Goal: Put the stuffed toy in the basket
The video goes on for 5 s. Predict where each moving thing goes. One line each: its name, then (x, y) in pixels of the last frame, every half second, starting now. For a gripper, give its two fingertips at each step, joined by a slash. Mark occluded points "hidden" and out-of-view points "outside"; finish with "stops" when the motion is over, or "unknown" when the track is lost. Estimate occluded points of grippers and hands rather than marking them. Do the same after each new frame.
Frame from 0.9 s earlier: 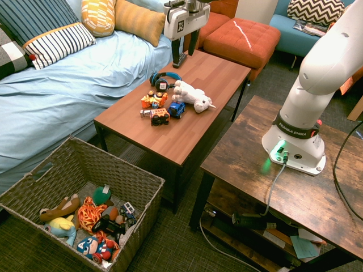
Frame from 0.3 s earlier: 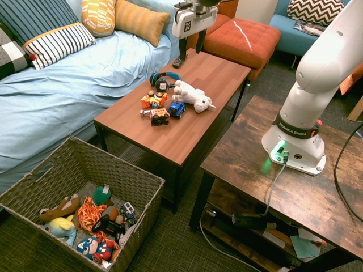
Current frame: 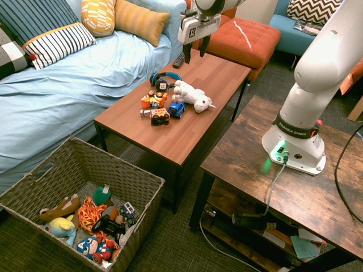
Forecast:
white stuffed unicorn: (192, 96) (192, 96) (192, 96) (192, 96) (193, 96) (189, 89) (180, 73) (160, 73) (127, 90) (94, 107) (84, 126)
gripper: (201, 58)/(188, 64) (201, 78)/(190, 84) (200, 90)/(189, 96) (198, 97)/(187, 103) (196, 99)/(187, 104) (193, 99)/(188, 102) (185, 80)/(183, 81) (157, 63)/(155, 64) (121, 72)/(118, 74) (83, 103)/(79, 105) (84, 139)/(80, 141)

